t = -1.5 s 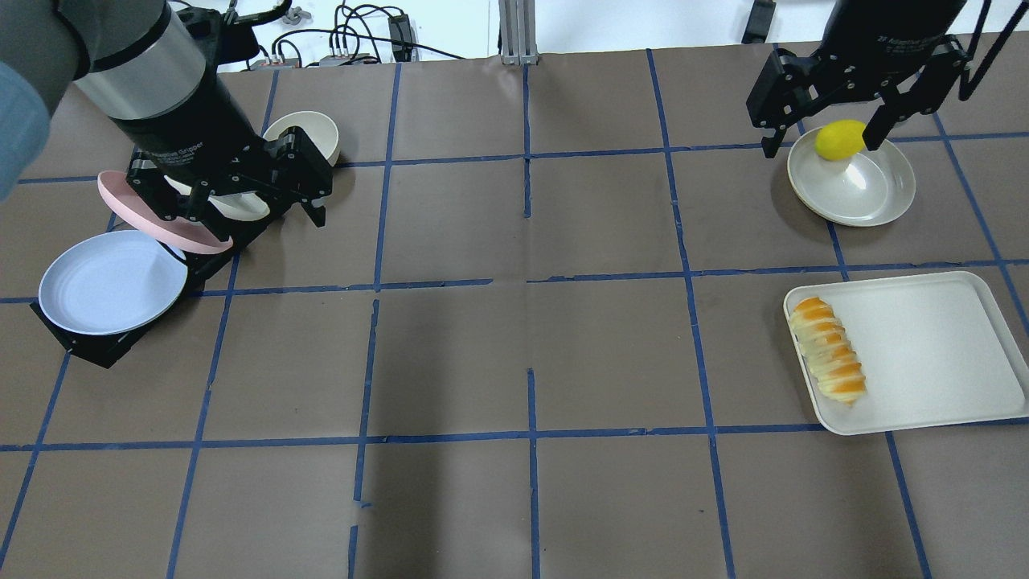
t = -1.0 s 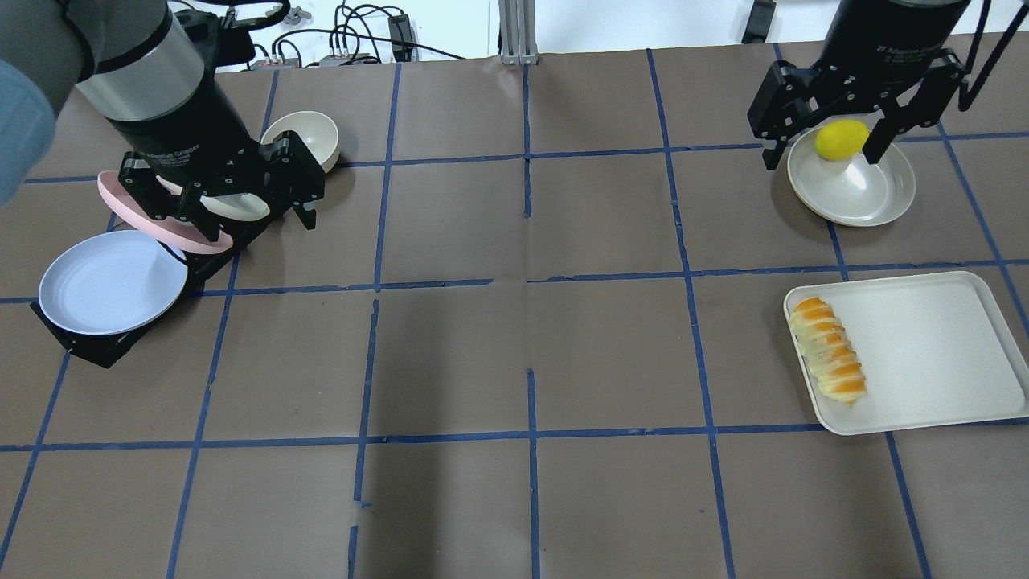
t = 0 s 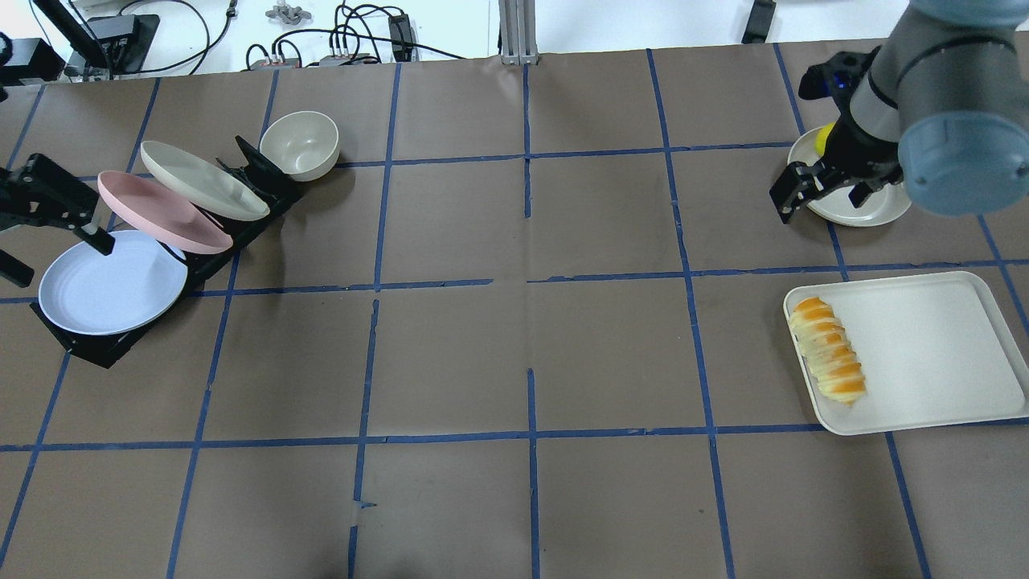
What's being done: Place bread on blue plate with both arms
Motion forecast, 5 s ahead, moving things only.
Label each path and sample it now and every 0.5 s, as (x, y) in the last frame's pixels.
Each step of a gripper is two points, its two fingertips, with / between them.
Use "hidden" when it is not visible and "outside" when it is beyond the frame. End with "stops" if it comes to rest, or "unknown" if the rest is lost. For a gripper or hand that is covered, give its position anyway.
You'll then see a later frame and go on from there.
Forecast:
blue plate: (113, 281) (113, 281) (113, 281) (113, 281) (113, 281) (112, 281) (111, 281) (81, 268) (48, 254) (54, 250) (189, 269)
striped bread roll: (830, 347) (830, 347) (830, 347) (830, 347) (832, 347) (842, 341) (870, 322) (929, 274) (968, 226) (925, 192) (851, 186)
robot's left gripper: (34, 279)/(109, 250) outside/(21, 276) outside/(21, 254) (34, 268)/(67, 249) (60, 273)/(90, 256) (70, 278)/(91, 266) (74, 276)/(79, 274) (36, 259)/(40, 257) outside outside (100, 247)/(108, 245)
robot's right gripper: (784, 218)/(850, 204) (791, 299)/(847, 281) (794, 338)/(848, 319) (801, 345)/(853, 326) (802, 348)/(843, 333) (821, 336)/(830, 333) (850, 315)/(856, 313) (910, 268)/(918, 265) (952, 217)/(961, 215) (908, 172)/(917, 170) (822, 165)/(831, 165)

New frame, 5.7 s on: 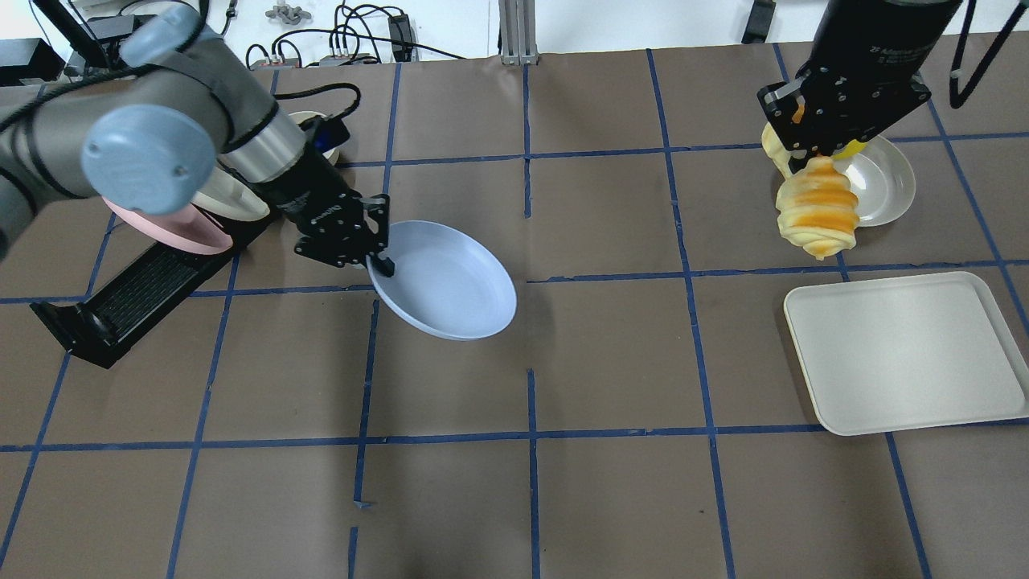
blue plate: (442, 280) (519, 281) (541, 254) stops
striped bread roll: (812, 195) (812, 197) (810, 199) (772, 201) (655, 222) (575, 244) (556, 259) stops
robot's left gripper: (382, 274)/(389, 271) (469, 279)/(475, 276) (492, 255)/(497, 252) (479, 257)/(504, 244) (404, 246)/(452, 230) (291, 240)/(355, 233) (241, 196)/(317, 190) (242, 172)/(324, 166) (241, 184)/(321, 179) stops
robot's right gripper: (797, 172)/(806, 171) (796, 175)/(805, 174) (794, 177)/(804, 176) (761, 180)/(770, 179) (641, 197)/(649, 197) (574, 218)/(580, 218) (556, 238)/(562, 238) (542, 249)/(553, 249) (518, 237)/(571, 238) (552, 138)/(616, 142) (688, 57)/(764, 64)

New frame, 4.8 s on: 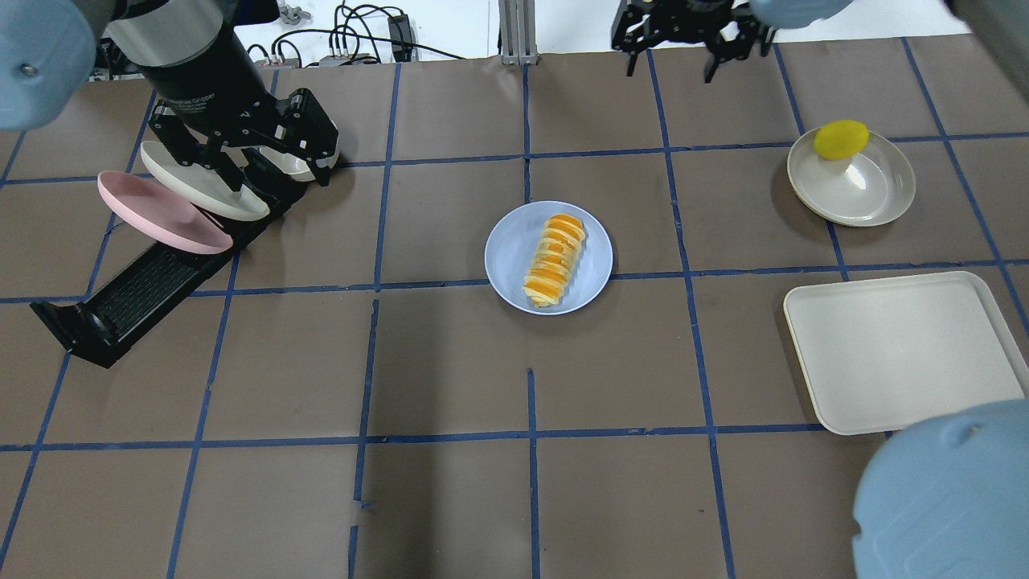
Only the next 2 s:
robot's right gripper: (635, 71)/(706, 78) (730, 58)/(812, 61) (742, 161)/(828, 162) (753, 194)/(843, 196) (731, 156)/(822, 155)

